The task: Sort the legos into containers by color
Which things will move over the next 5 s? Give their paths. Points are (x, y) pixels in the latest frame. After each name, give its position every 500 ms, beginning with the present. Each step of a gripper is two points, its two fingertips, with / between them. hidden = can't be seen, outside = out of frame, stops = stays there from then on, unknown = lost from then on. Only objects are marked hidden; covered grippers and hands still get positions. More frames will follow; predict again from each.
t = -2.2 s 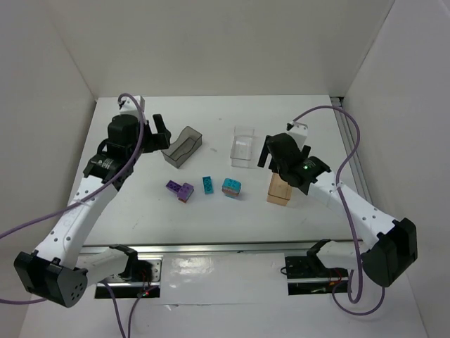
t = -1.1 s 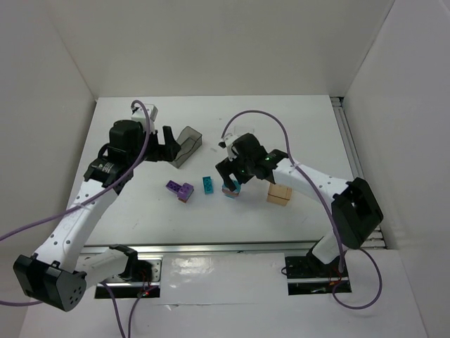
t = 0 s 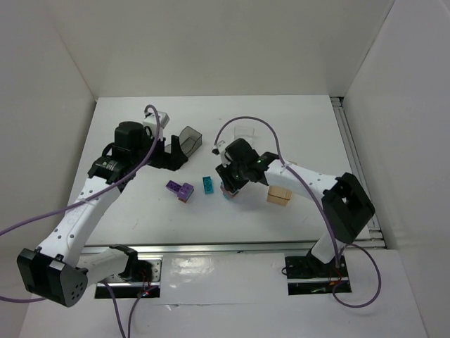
teal rounded lego: (230, 185) (232, 173) (234, 175) (233, 175) (235, 172) (257, 165) (284, 178) (279, 185) hidden hidden (278, 186)
brown lego plate: (229, 191) (227, 179) (226, 183) (226, 183) (224, 183) (218, 175) (207, 160) (210, 151) (212, 147) (212, 146) hidden
small teal square lego: (228, 195) (222, 184) (220, 189) (219, 190) (216, 189) (211, 182) (202, 166) (204, 158) (207, 154) (209, 153) hidden
robot's left gripper: (165, 151)/(186, 158) (197, 165)/(202, 180) (212, 170)/(214, 181) (223, 177)/(221, 187) (224, 178)/(223, 180) (213, 168)/(215, 170) (200, 156)/(204, 156) (204, 148)/(207, 147) (209, 145)/(213, 144) stops
robot's right gripper: (227, 188)/(233, 182) (232, 175)/(235, 169) (232, 178)/(233, 173) (230, 176)/(232, 171) (229, 177)/(230, 173) (258, 161)/(265, 160) (279, 172)/(295, 175) (262, 162)/(280, 164) (213, 165)/(229, 166) (205, 159)/(222, 161) (204, 154)/(211, 155)

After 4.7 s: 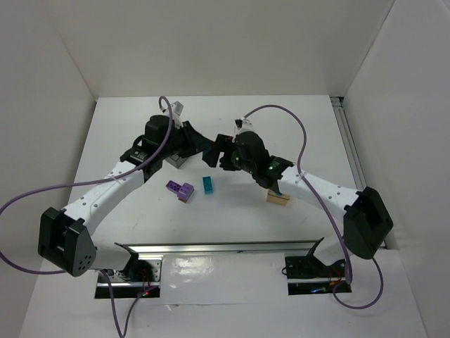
brown lego plate: hidden hidden (215, 145) (221, 151) (205, 146) (189, 141) (160, 141) (161, 141) (166, 143) (188, 155) (204, 167)
teal rectangular lego: (207, 184) (207, 184) (207, 184) (207, 184) (207, 184) (207, 184) (207, 184) (207, 184) hidden (276, 180) (275, 179)
small purple curved lego: hidden hidden (212, 149) (218, 154) (202, 149) (185, 144) (157, 145) (157, 145) (163, 148) (184, 157) hidden
robot's left gripper: (205, 145)/(209, 144) (205, 145)/(209, 144) (208, 143)/(212, 142) (213, 149)/(217, 148) (215, 152)/(219, 152) (186, 140)/(191, 139) (151, 141)/(155, 139) (150, 142)/(155, 139) (156, 143)/(161, 141) (181, 152)/(185, 151) (200, 161)/(202, 161)
robot's right gripper: (203, 157)/(220, 159) (203, 154)/(211, 155) (226, 164)/(235, 165) (271, 172)/(280, 175) (280, 169)/(292, 173) (239, 166)/(259, 166) (201, 190)/(220, 183) (202, 186)/(209, 183) (256, 166)/(265, 167) (273, 171)/(290, 174) (234, 159)/(247, 156)

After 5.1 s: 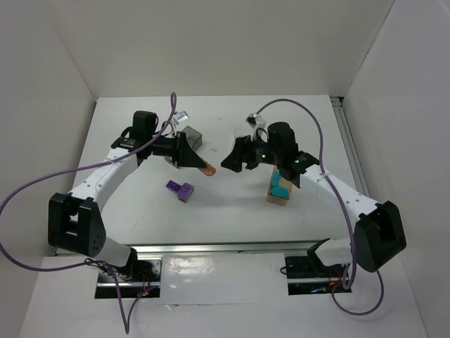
robot's left gripper: (203, 164)/(204, 165) (207, 170)/(207, 171) (207, 169)/(207, 171) (207, 168)/(207, 173) (211, 168)/(211, 173) (213, 171)/(212, 173) (212, 171)/(212, 175) (212, 171)/(211, 173) stops
robot's right gripper: (221, 164)/(234, 159) (208, 180)/(212, 173) (207, 182)/(208, 179) (211, 175)/(214, 172) (210, 178)/(213, 174) (210, 180)/(212, 177) (210, 179)/(212, 176) (211, 178)/(213, 175) (217, 174)/(221, 169) (210, 176)/(212, 172) (210, 172)/(211, 168)

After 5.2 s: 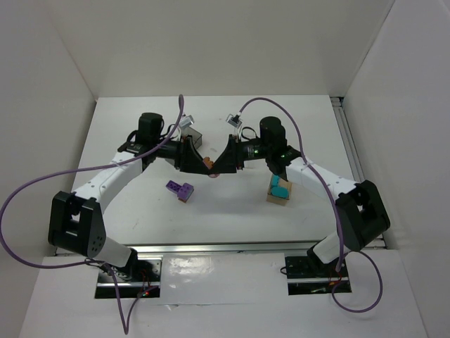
brown lego plate: (210, 164) (217, 157) (235, 141) (241, 141) (236, 149) (235, 149) hidden (235, 149) stops
small purple curved lego: (211, 172) (210, 168) (207, 161) (185, 149) (177, 143) (181, 146) hidden hidden (181, 146) hidden hidden
purple rounded lego: (186, 192) (186, 192) (186, 192) (186, 192) (186, 192) (186, 192) (186, 192) (186, 192) (187, 192) (196, 186) (205, 174)
brown lego plate: (185, 196) (185, 196) (185, 196) (185, 196) (185, 196) (185, 196) (185, 196) (185, 197) (186, 197) (196, 191) (210, 177)
robot's left gripper: (210, 169)/(210, 171) (210, 169)/(210, 172) (204, 161)/(207, 162) (176, 148)/(182, 147) (169, 144)/(182, 141) (159, 143)/(176, 140) (180, 185)/(198, 187) (179, 186)/(194, 188) (183, 188)/(193, 190) (192, 186)/(194, 186) (214, 162)/(215, 163)
robot's right gripper: (209, 170)/(211, 167) (219, 163)/(220, 161) (233, 144)/(239, 145) (239, 144)/(249, 146) (237, 139)/(257, 141) (216, 159)/(237, 156) (233, 166)/(255, 164) (237, 168)/(259, 167) (237, 169)/(259, 169) (237, 170)/(259, 169) (226, 171)/(238, 164)

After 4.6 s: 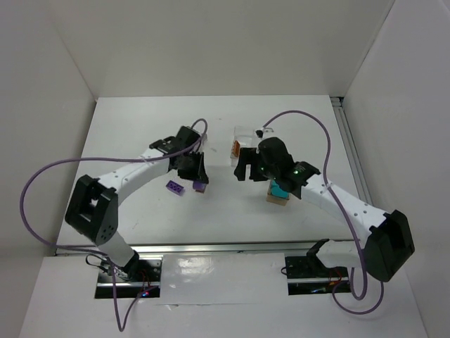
purple rounded lego: (200, 183) (207, 171) (210, 166) (207, 163) (188, 147) (180, 144) (180, 145) (187, 144) stops
brown lego plate: (200, 188) (214, 174) (218, 168) (223, 167) (238, 155) (243, 150) (244, 147) stops
purple rectangular lego: (174, 187) (174, 187) (174, 187) (174, 187) (174, 187) (174, 187) (174, 187) (174, 187) (174, 187) (176, 187) (176, 161)
robot's left gripper: (198, 180)/(200, 180) (215, 165)/(215, 165) (213, 163)/(213, 163) (213, 163)/(212, 164) (190, 142)/(191, 142) (172, 148)/(175, 147) (174, 141)/(180, 140) (168, 148)/(184, 144) (165, 192)/(181, 182) (173, 190)/(180, 185) (163, 168)/(169, 165)
robot's right gripper: (236, 172)/(256, 171) (223, 169)/(234, 162) (218, 167)/(224, 161) (217, 167)/(219, 164) (239, 153)/(246, 154) (235, 143)/(249, 145) (246, 140)/(265, 143) (257, 143)/(277, 147) (257, 151)/(278, 155) (260, 150)/(281, 154) (261, 152)/(282, 156)

